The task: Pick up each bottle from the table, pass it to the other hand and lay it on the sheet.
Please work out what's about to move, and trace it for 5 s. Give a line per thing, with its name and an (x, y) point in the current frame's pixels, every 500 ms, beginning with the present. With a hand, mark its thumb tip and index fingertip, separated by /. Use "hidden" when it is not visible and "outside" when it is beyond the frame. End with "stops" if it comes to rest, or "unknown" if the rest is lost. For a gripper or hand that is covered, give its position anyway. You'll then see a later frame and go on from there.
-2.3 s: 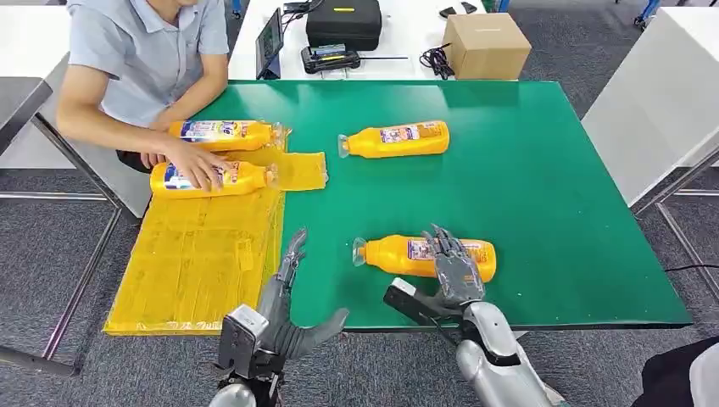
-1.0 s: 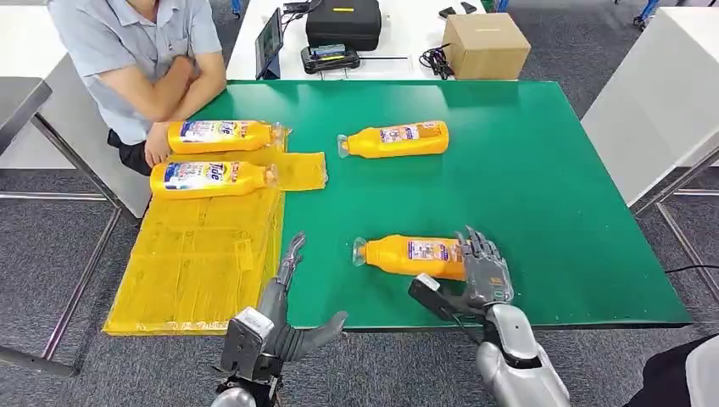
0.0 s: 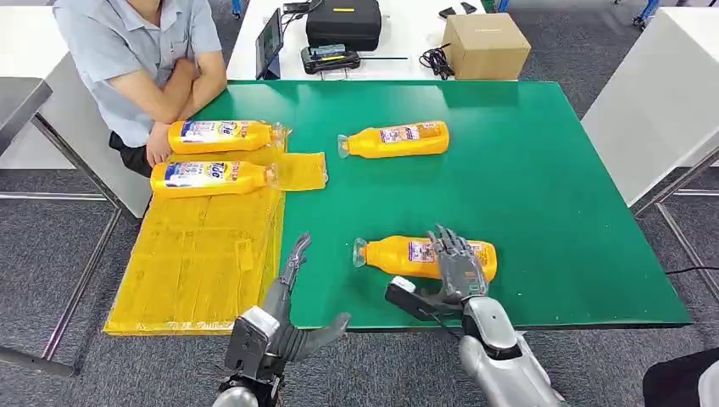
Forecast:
orange detergent bottle: (428, 257) (428, 260) (427, 256) (428, 253) (429, 250) (428, 248) (428, 246) (430, 243) (416, 234) (377, 214) (346, 212)
left robot hand: (347, 316)/(308, 235) (346, 322)/(308, 241) (349, 322)/(312, 239) (359, 327)/(326, 243) (368, 333)/(340, 246) (368, 333)/(343, 246) (372, 336)/(347, 248) (373, 336)/(350, 248) (359, 321)/(338, 248) (321, 282)/(305, 248) (307, 264)/(290, 242)
right robot hand: (416, 292)/(429, 233) (416, 304)/(417, 242) (433, 287)/(438, 226) (434, 280)/(440, 225) (436, 273)/(442, 224) (442, 268)/(448, 215) (443, 265)/(448, 214) (445, 267)/(454, 221) (433, 264)/(443, 219) (397, 254)/(409, 203) (370, 256)/(381, 203)

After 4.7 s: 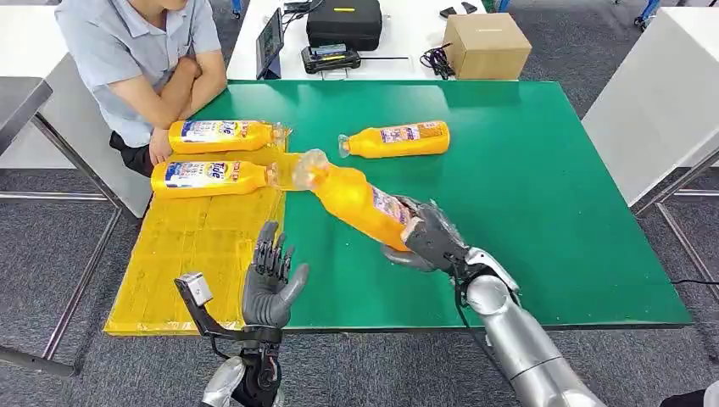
orange detergent bottle: (362, 206) (335, 216) (308, 227) (281, 237) (276, 235) (271, 233) (262, 235) (247, 251) (242, 245) stops
left robot hand: (306, 266)/(292, 248) (308, 262)/(288, 238) (310, 257)/(285, 227) (312, 253)/(281, 216) (304, 247)/(273, 213) (298, 244)/(264, 210) (291, 252)/(254, 211) (266, 272)/(271, 226) (261, 266)/(264, 220) (256, 261)/(256, 214) (259, 267)/(260, 217)
right robot hand: (383, 250)/(395, 197) (361, 260)/(371, 206) (340, 271)/(348, 216) (318, 282)/(324, 226) (318, 289)/(319, 228) (325, 295)/(324, 234) (356, 300)/(366, 249) (374, 303)/(390, 240) (365, 304)/(379, 236) (357, 305)/(367, 232) (359, 305)/(370, 232)

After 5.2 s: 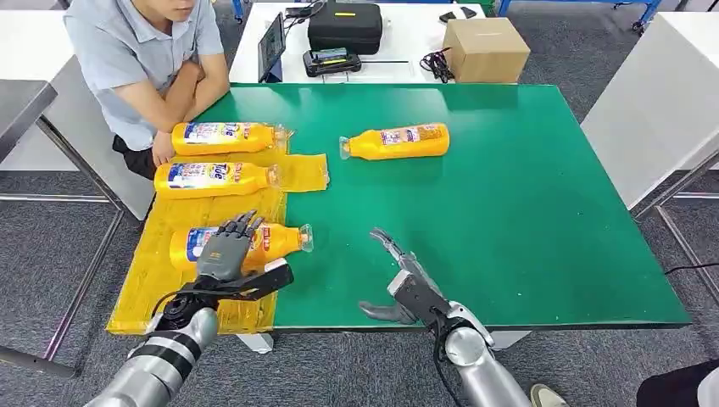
orange detergent bottle: (238, 244) (252, 255) (252, 253) (252, 253) (252, 253) (247, 251) (225, 238) (217, 218) (211, 202) (215, 193) (216, 192)
orange detergent bottle: (397, 139) (397, 139) (397, 139) (399, 139) (420, 248) (426, 255) stops
orange detergent bottle: (212, 178) (212, 178) (212, 178) (212, 178) (212, 178) (212, 178) (212, 178) (213, 177) (216, 172) (220, 163) (220, 162)
left robot hand: (261, 270)/(263, 219) (274, 295)/(289, 244) (285, 283)/(289, 225) (291, 277)/(221, 203) (288, 281)/(216, 212) (293, 280)/(221, 212) (307, 286)/(247, 218) (311, 291)/(255, 224) (313, 297)/(262, 229) (318, 300)/(268, 232) (324, 300)/(274, 229)
right robot hand: (361, 305)/(372, 233) (368, 310)/(382, 238) (370, 309)/(384, 237) (424, 259)/(483, 195) (427, 257)/(485, 199) (418, 262)/(451, 198) (419, 280)/(436, 215) (423, 290)/(437, 225) (443, 293)/(447, 229) (446, 292)/(451, 229) (436, 283)/(440, 225)
human hand (person's right) on the left: (192, 64)/(202, 73) (191, 61)/(201, 70) (204, 40)/(215, 54) (380, 135)/(368, 148) (388, 244)/(370, 265) (358, 229)/(350, 266) (245, 226)/(229, 256) (222, 204)/(212, 239) (210, 187)/(210, 218) (217, 166)/(217, 200) (220, 159)/(217, 199)

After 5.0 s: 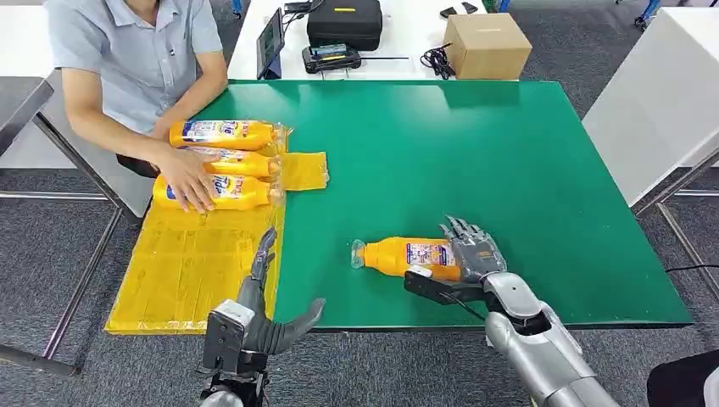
orange detergent bottle: (425, 259) (432, 258) (435, 257) (415, 249) (357, 230) (340, 240) (312, 253) (285, 253) (276, 246) (283, 245) (298, 248)
left robot hand: (324, 300)/(274, 229) (330, 303)/(285, 230) (334, 303)/(292, 229) (327, 295)/(287, 232) (315, 286)/(294, 261) (317, 277)/(290, 247) (313, 262)/(280, 218) (317, 259)/(284, 209) (316, 261)/(283, 209) (293, 263)/(258, 220) (316, 276)/(271, 228)
right robot hand: (436, 283)/(440, 225) (441, 282)/(447, 233) (446, 282)/(451, 239) (436, 284)/(435, 235) (382, 272)/(387, 221) (370, 279)/(368, 226) (346, 290)/(340, 236) (319, 296)/(316, 238) (307, 297)/(306, 236) (304, 296)/(308, 238) (315, 302)/(321, 241)
human hand (person's right) on the left: (220, 159)/(217, 199) (223, 157)/(220, 195) (219, 135)/(219, 165) (194, 48)/(204, 61) stops

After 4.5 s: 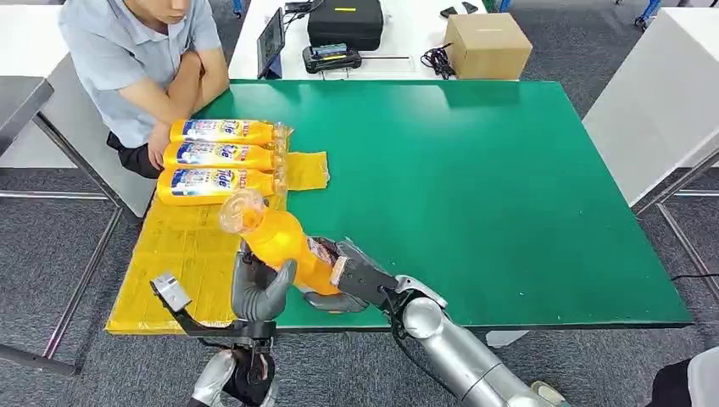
orange detergent bottle: (283, 245) (298, 248) (305, 248) (301, 249) (300, 250) (297, 252) (294, 249) (278, 244) (232, 245) (207, 254) (204, 255)
left robot hand: (293, 263)/(258, 220) (316, 276)/(271, 228) (331, 284)/(282, 231) (335, 280)/(294, 213) (328, 272)/(288, 216) (322, 270)/(281, 221) (322, 261)/(273, 222) (306, 256)/(263, 219) (261, 263)/(253, 214) (239, 273)/(239, 224) (238, 275)/(239, 228)
right robot hand: (304, 296)/(308, 238) (315, 302)/(321, 241) (322, 305)/(328, 242) (320, 303)/(324, 243) (316, 304)/(322, 239) (315, 315)/(318, 236) (332, 314)/(327, 239) (346, 307)/(342, 234) (371, 298)/(377, 225) (376, 297)/(384, 224) (378, 301)/(386, 228)

